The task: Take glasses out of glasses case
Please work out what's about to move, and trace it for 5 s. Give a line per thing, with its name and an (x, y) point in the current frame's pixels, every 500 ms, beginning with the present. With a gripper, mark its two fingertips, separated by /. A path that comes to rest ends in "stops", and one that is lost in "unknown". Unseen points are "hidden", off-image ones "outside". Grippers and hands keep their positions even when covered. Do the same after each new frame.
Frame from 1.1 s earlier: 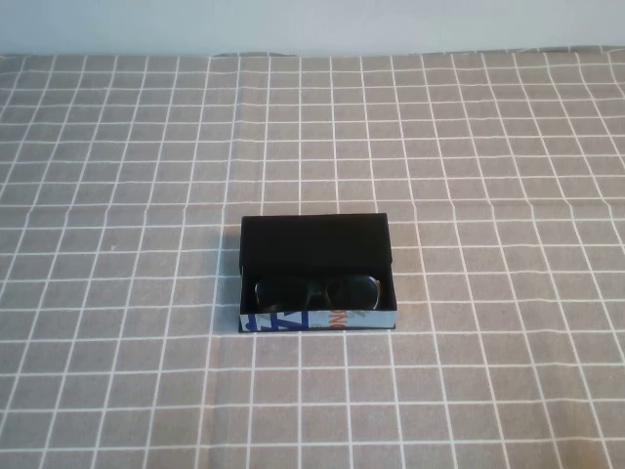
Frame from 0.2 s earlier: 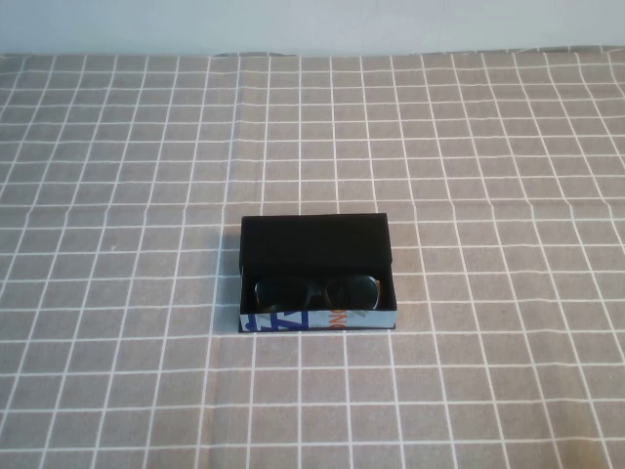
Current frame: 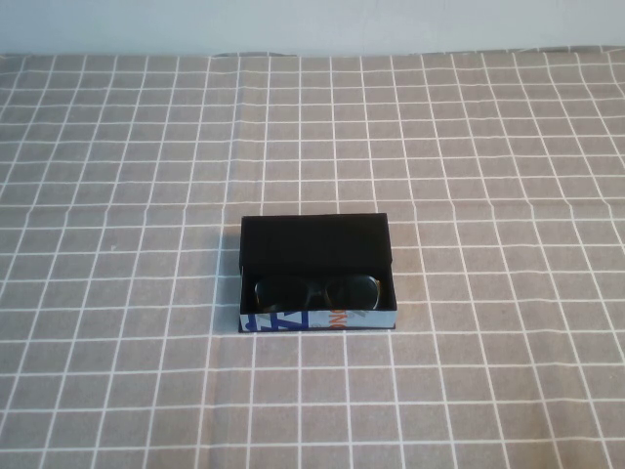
black glasses: (317, 293) (317, 293) (317, 293) (318, 297) (320, 306) (320, 304) (320, 300) (320, 304) (324, 294) (349, 247) (411, 211)
black glasses case with printed front: (317, 273) (317, 273) (317, 273) (318, 277) (320, 285) (320, 285) (320, 284) (320, 285) (322, 283) (331, 273) (329, 263)
robot's right gripper: outside outside (617, 336)/(617, 336) (448, 231)/(448, 231) (329, 282)/(333, 261) (321, 295)/(323, 267) (320, 294)/(322, 266) (321, 305)/(322, 279) (326, 305)/(326, 282) (325, 247)/(327, 241) (402, 197)/(408, 193)

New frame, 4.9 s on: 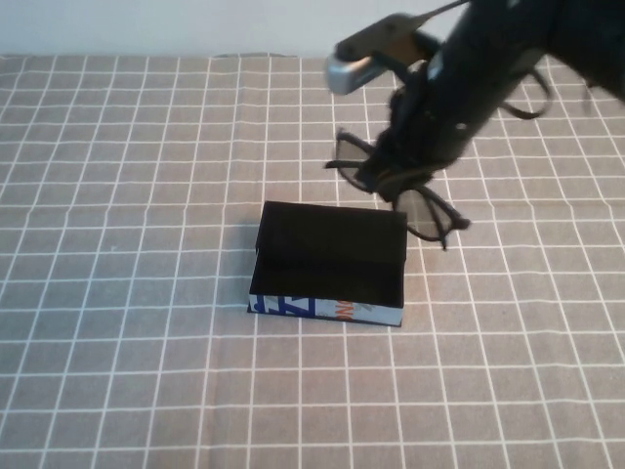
black glasses: (398, 189) (463, 300) (471, 349) (463, 363) stops
robot's right gripper: (384, 194)/(390, 190) (466, 281)/(473, 281) (463, 344)/(472, 346) (458, 352)/(487, 357) (513, 340)/(515, 340) (586, 343)/(586, 343) outside outside outside outside outside

